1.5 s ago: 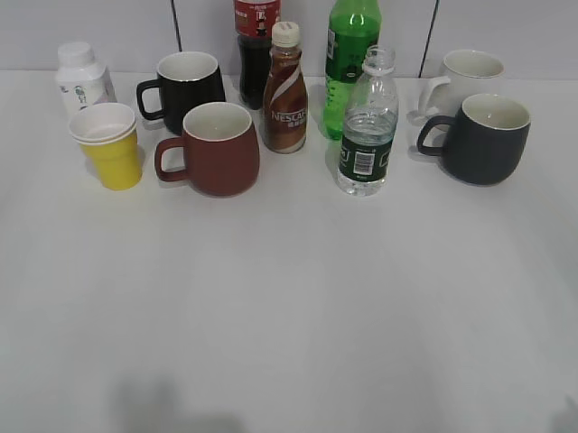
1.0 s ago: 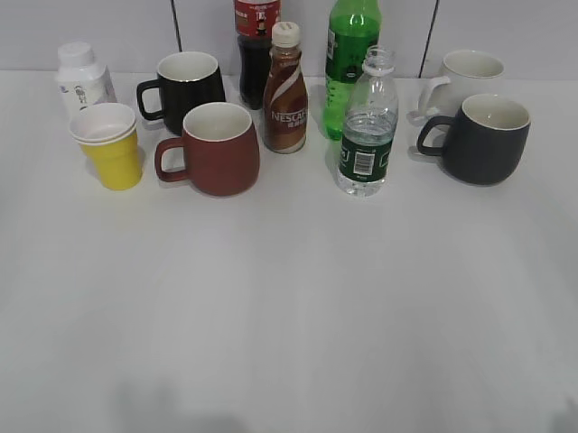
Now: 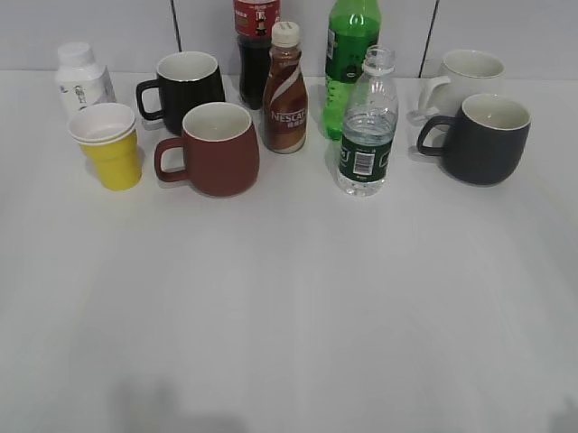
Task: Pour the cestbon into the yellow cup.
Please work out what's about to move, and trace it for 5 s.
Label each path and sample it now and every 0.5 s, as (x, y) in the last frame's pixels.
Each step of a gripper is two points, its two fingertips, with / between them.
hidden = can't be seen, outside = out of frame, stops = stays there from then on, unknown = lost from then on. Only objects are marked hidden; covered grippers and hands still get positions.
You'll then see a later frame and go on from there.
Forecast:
yellow paper cup: (107, 146) (107, 146) (107, 146) (107, 146) (107, 146) (107, 146) (108, 144) (108, 144) (111, 144) (115, 143) (90, 149)
robot's left gripper: outside outside outside outside/(12, 142) (40, 191)/(79, 194) (71, 140)/(119, 152) (93, 167)/(137, 179) (100, 147)/(143, 159) (114, 151)/(151, 162) (118, 151)/(148, 160) (98, 150)/(130, 160)
robot's right gripper: outside outside outside (508, 75)/(556, 68) (445, 95)/(486, 83) (434, 108)/(474, 96) (435, 99)/(476, 87) (435, 100)/(475, 88) (434, 100)/(475, 88) (434, 100)/(474, 88) (389, 143)/(430, 122)

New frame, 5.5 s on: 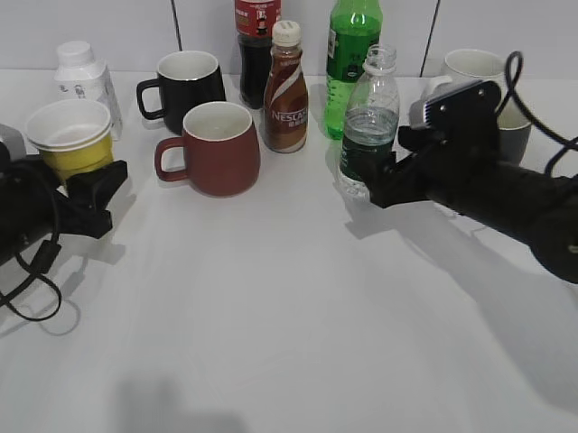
yellow paper cup: (75, 152) (104, 166) (142, 185) (203, 185) (247, 175) (276, 182) (297, 191) (297, 193) stops
clear water bottle with dark green label: (368, 124) (368, 123) (370, 120) (362, 110) (354, 82) (353, 85) (353, 96) (354, 108) (355, 111) (355, 108) (355, 103)
robot's left gripper: (86, 158)/(119, 169) (117, 169)/(146, 185) (154, 186)/(180, 205) (216, 192)/(240, 218) (261, 175)/(285, 200) (295, 179)/(318, 207) (303, 195)/(325, 222) (302, 197)/(324, 225) stops
robot's right gripper: (354, 157)/(397, 137) (339, 141)/(381, 124) (337, 139)/(365, 127) (331, 134)/(359, 118) (323, 107)/(350, 80) (332, 112)/(352, 74) (334, 117)/(346, 74) (340, 123)/(346, 80) (343, 122)/(346, 79) (346, 116)/(347, 74) (346, 106)/(347, 65)

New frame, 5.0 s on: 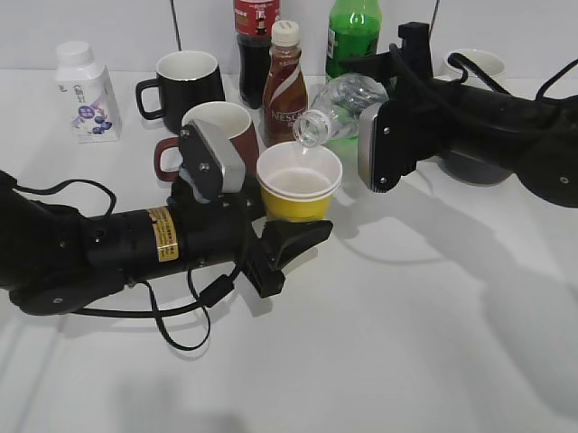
yellow paper cup: (298, 196) (301, 199) (301, 200) (301, 200) (301, 201) (301, 201) (299, 197) (289, 189) (227, 165) (139, 133) (78, 112)
clear water bottle with dark green label: (355, 103) (355, 101) (355, 100) (355, 100) (355, 97) (355, 95) (354, 90) (359, 72) (368, 63) (378, 62) (386, 61)
robot's left gripper: (302, 200)/(324, 228) (305, 204)/(326, 233) (304, 205)/(325, 233) (304, 205)/(325, 234) (304, 206)/(325, 234) (304, 206)/(325, 234) (303, 204)/(324, 232) (302, 193)/(324, 220) (246, 171)/(269, 194) (146, 135)/(174, 151) (88, 118)/(119, 127)
robot's right gripper: (346, 106)/(347, 65) (347, 101)/(346, 60) (347, 98)/(346, 57) (347, 96)/(345, 56) (347, 93)/(345, 53) (348, 90)/(345, 50) (346, 90)/(350, 47) (337, 97)/(360, 59) (333, 81)/(364, 61) (343, 74)/(375, 61) (345, 78)/(377, 66)

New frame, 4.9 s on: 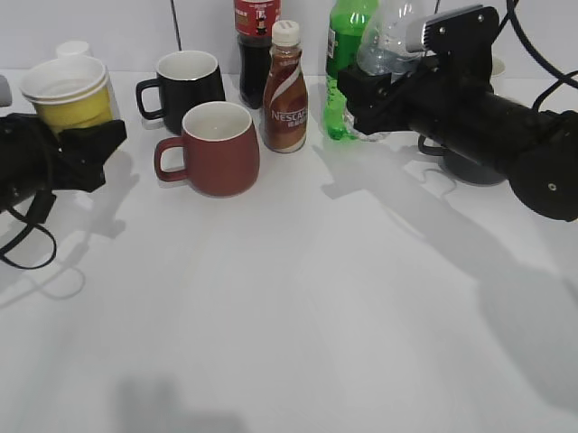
yellow paper cup: (72, 109) (97, 120) (106, 141) (106, 146) stops
clear water bottle with dark green label: (386, 61) (386, 61) (386, 61) (386, 61) (386, 61) (378, 73) (370, 106) (366, 114) (363, 119) stops
robot's left gripper: (87, 120)/(118, 129) (105, 128)/(134, 137) (111, 151)/(139, 158) (108, 150)/(143, 159) (104, 157)/(143, 167) (87, 182)/(128, 190) (61, 186)/(106, 195) (62, 158)/(109, 169) (26, 138)/(75, 143) outside/(40, 155) outside
robot's right gripper: (345, 78)/(377, 66) (345, 79)/(377, 66) (345, 79)/(377, 66) (345, 79)/(377, 66) (345, 80)/(377, 66) (342, 86)/(373, 72) (334, 126)/(363, 114) (332, 134)/(360, 122) (324, 145)/(364, 129) (343, 164)/(385, 148) (365, 198)/(408, 183)

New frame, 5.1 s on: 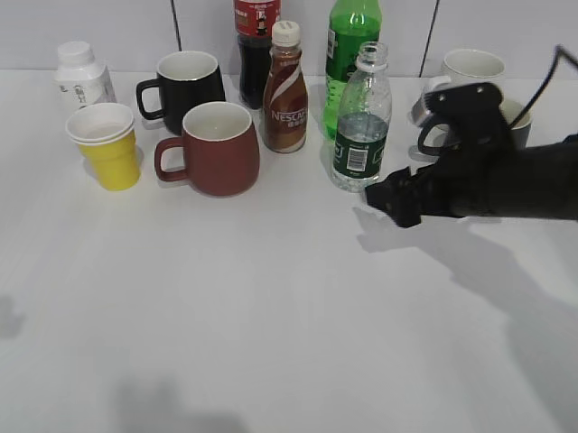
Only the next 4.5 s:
robot's right gripper: (372, 194)/(416, 179) (420, 139)/(470, 128) (490, 121)/(546, 97) (524, 224)/outside outside outside outside outside outside outside

